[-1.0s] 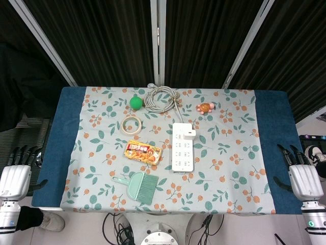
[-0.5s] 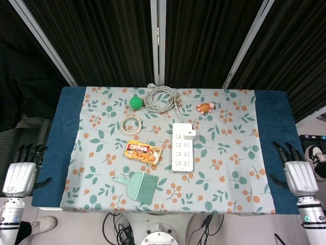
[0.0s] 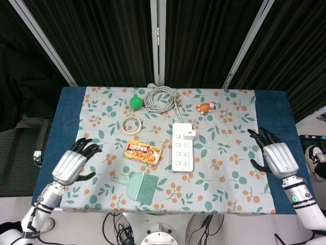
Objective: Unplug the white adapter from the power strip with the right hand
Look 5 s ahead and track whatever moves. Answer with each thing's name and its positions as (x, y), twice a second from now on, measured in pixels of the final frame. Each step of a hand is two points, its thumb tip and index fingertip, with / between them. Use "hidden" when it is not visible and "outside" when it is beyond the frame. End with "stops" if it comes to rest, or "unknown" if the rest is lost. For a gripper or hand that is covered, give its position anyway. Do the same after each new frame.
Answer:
white adapter: (190, 134) (190, 134) (190, 134) (190, 134) (190, 135) (190, 135) (190, 135) (193, 134) (195, 135) (197, 129) (216, 139)
left robot hand: (95, 174)/(102, 151) (149, 179)/(166, 164) (168, 178)/(187, 165) (170, 179)/(188, 165) (170, 179)/(186, 165) (171, 179)/(187, 166) (171, 179)/(187, 166) (172, 178)/(187, 165) (172, 178)/(187, 165) (171, 178)/(185, 164) (151, 155)/(163, 136)
right robot hand: (251, 160)/(248, 130) (220, 148)/(211, 120) (204, 144)/(193, 119) (196, 142)/(184, 122) (193, 141)/(182, 129) (191, 141)/(182, 132) (191, 140)/(183, 132) (194, 141)/(186, 132) (196, 141)/(189, 132) (198, 134)/(191, 125) (216, 145)/(211, 135)

